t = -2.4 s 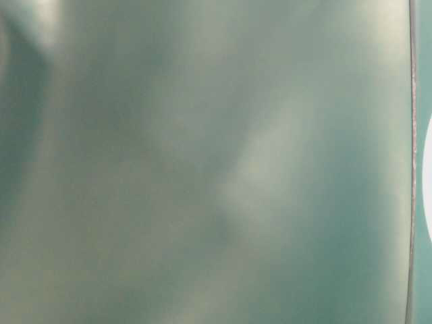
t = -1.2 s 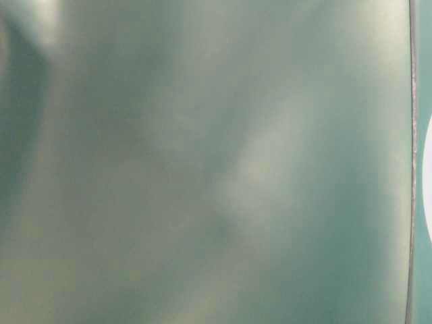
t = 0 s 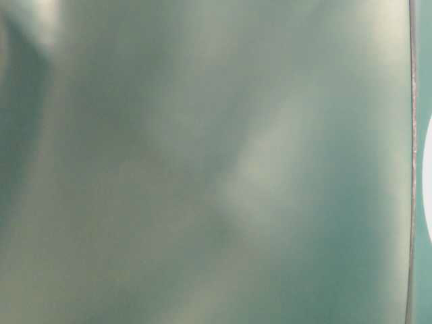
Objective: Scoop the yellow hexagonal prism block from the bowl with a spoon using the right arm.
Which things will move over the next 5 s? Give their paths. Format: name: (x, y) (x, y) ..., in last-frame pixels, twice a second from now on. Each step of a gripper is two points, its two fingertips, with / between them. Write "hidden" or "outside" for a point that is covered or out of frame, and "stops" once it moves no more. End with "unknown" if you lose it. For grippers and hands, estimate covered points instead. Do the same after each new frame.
red spoon: hidden hidden hidden (401, 38) (407, 71) (425, 98) (400, 76) (406, 84) (412, 101) (419, 148) (412, 182)
black robot gripper: outside outside outside (369, 6)/(373, 2) (373, 50)/(377, 43) (401, 86)/(405, 81) outside outside outside outside (399, 165)/(404, 159)

